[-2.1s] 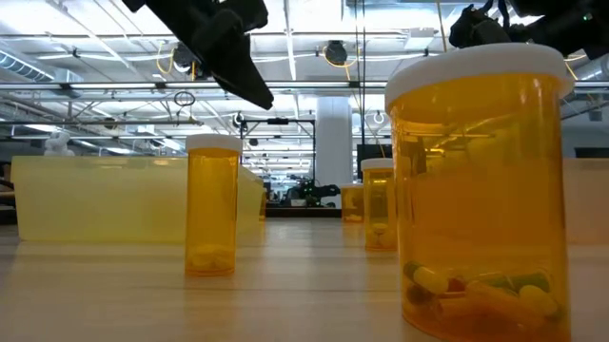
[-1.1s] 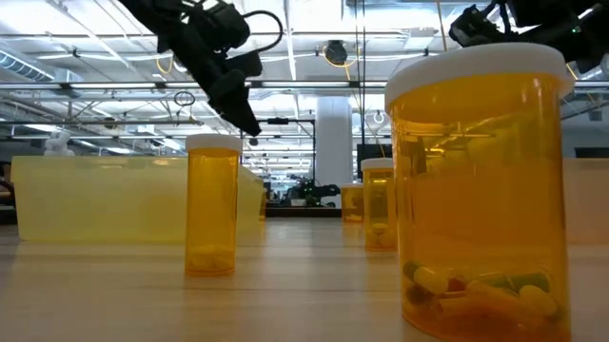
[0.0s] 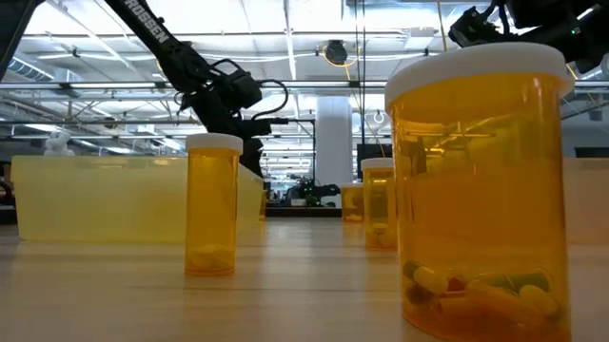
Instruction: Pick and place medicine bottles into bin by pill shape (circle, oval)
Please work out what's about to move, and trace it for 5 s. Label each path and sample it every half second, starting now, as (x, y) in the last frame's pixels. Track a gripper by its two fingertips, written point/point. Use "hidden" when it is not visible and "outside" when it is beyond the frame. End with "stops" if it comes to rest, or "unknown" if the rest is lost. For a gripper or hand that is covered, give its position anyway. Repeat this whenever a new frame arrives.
small amber pill bottle: (261, 202) (261, 202) (260, 201) (259, 201) (259, 201) (270, 163) (290, 120) (315, 82) (327, 65) (331, 66) (332, 66)
robot's left gripper: (259, 187)/(266, 189) (261, 189)/(265, 190) (260, 191)/(265, 192) (259, 192)/(264, 193) (259, 192)/(263, 193) (265, 165)/(268, 165) (287, 108)/(289, 104) (314, 70)/(314, 63) (325, 45)/(325, 37) (327, 55)/(329, 49) (328, 53)/(329, 47)
robot's right gripper: (407, 102)/(408, 106) (408, 102)/(408, 106) (407, 102)/(408, 106) (407, 102)/(408, 106) (407, 102)/(408, 106) (384, 97)/(387, 103) (331, 104)/(339, 108) (327, 83)/(333, 89) (329, 72)/(335, 81) (329, 70)/(332, 75) (329, 68)/(331, 73)

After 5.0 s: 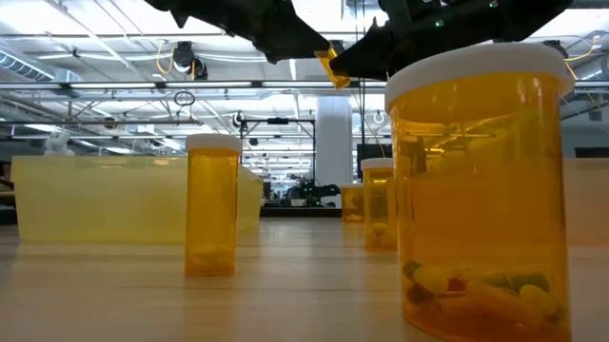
small amber pill bottle: (332, 66) (332, 66) (338, 49) (343, 31) (346, 21) (346, 21) (343, 33) (335, 62) (328, 82) (326, 86) (326, 87)
robot's left gripper: (328, 53)/(329, 47) (328, 51)/(330, 41) (310, 53)/(312, 43) (355, 52)/(361, 35) (360, 50)/(366, 32) (361, 46)/(364, 36) (360, 50)/(363, 42) (346, 88)/(348, 82) (333, 110)/(335, 106) stops
robot's right gripper: (329, 68)/(331, 73) (329, 68)/(332, 73) (343, 45)/(345, 51) (346, 22)/(347, 30) (343, 21)/(345, 30) (344, 22)/(345, 30) (344, 26)/(346, 38) (359, 34)/(365, 52) (334, 42)/(342, 57) (322, 71)/(329, 81) (319, 74)/(324, 82)

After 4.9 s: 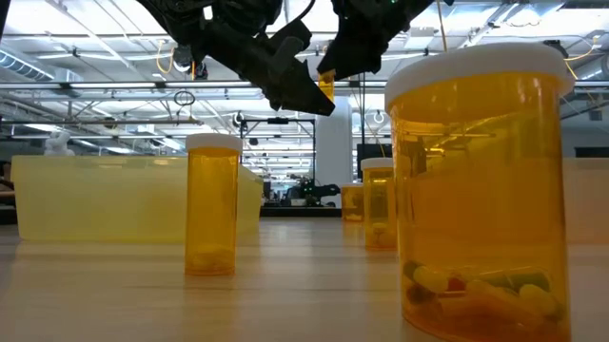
small amber pill bottle: (326, 86) (326, 87) (328, 87) (386, 86) hidden hidden hidden hidden hidden hidden hidden
robot's left gripper: (331, 113)/(334, 110) (331, 113)/(333, 110) (329, 116)/(334, 110) (324, 123)/(331, 115) (325, 122)/(332, 113) (326, 120)/(333, 112) (326, 121)/(333, 112) (327, 120)/(333, 111) (327, 120)/(334, 111) (331, 116)/(335, 107) (326, 102)/(324, 88)
robot's right gripper: (319, 73)/(324, 82) (320, 75)/(323, 80) (322, 71)/(326, 78) (377, 71)/(379, 80) (448, 109)/(450, 118) (479, 157)/(480, 160) (490, 184)/(490, 185) (488, 179)/(488, 181) (491, 176)/(491, 179) (475, 142)/(475, 148) (467, 122)/(467, 130)

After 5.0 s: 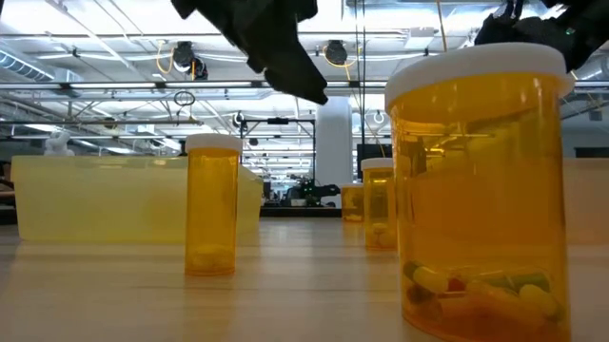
wide amber capsule bottle: (481, 195) (481, 195) (481, 195) (481, 195) (481, 195) (481, 195) (482, 194) (475, 172) (437, 70) (364, 61) (282, 75)
robot's left gripper: (326, 102)/(324, 88) (321, 51)/(307, 19) outside (431, 4)/outside (456, 46)/outside (458, 95)/(449, 30) (484, 129)/(489, 96) (488, 124)/(490, 101) (468, 53)/outside outside (262, 14)/outside
robot's right gripper: (467, 122)/(467, 130) (466, 117)/(464, 126) (461, 108)/(459, 117) (462, 105)/(460, 114) (453, 84)/(450, 96) stops

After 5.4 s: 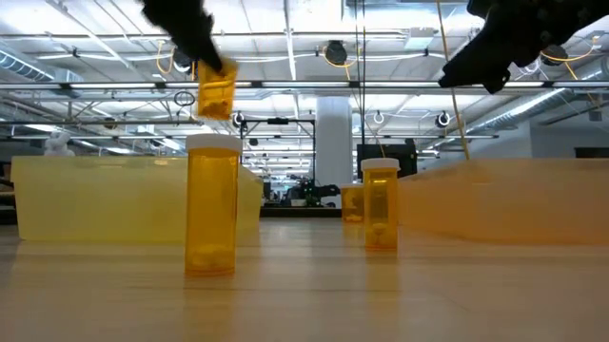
robot's left gripper: (228, 74)/(225, 67) (220, 132)/(216, 129) (216, 155)/(214, 153) (209, 171)/(206, 172) (210, 179)/(205, 181) (214, 176)/(208, 178) (231, 138)/(225, 134) (244, 63)/(234, 53) (236, 71)/(224, 64) stops
robot's right gripper: (443, 71)/(439, 83) (431, 51)/(428, 64) (431, 51)/(428, 64) (431, 51)/(428, 64) (431, 51)/(428, 64) (431, 51)/(428, 64) (428, 54)/(425, 68) (384, 18)/(376, 42) (396, 55)/(376, 81) (366, 115)/(349, 134) (372, 141)/(353, 160)

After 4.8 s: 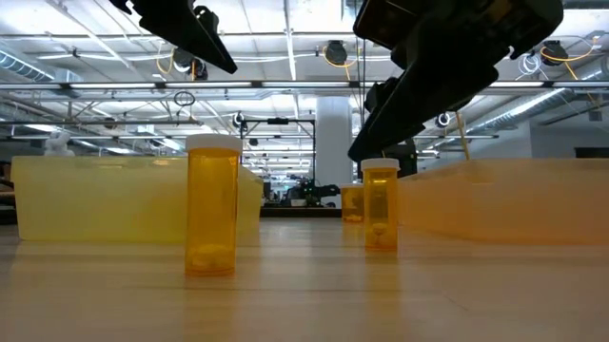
small amber pill bottle: (381, 204) (381, 204) (381, 204) (381, 204) (380, 185) (396, 127) (424, 115) hidden hidden hidden hidden
robot's left gripper: (236, 71)/(223, 65) (236, 72)/(223, 65) (236, 71)/(224, 64) (236, 71)/(224, 64) (236, 72)/(224, 64) (232, 74)/(223, 62) (229, 70)/(218, 56) (230, 70)/(219, 57) (238, 62)/(225, 50) stops
robot's right gripper: (371, 139)/(352, 158) (380, 152)/(360, 168) (387, 173)/(363, 186) (381, 169)/(363, 179) (375, 161)/(363, 169) (395, 92)/(384, 101) (421, 83)/(416, 89) (445, 139)/(442, 141) (459, 178)/(456, 181) (460, 177)/(456, 182) (440, 137)/(439, 147)

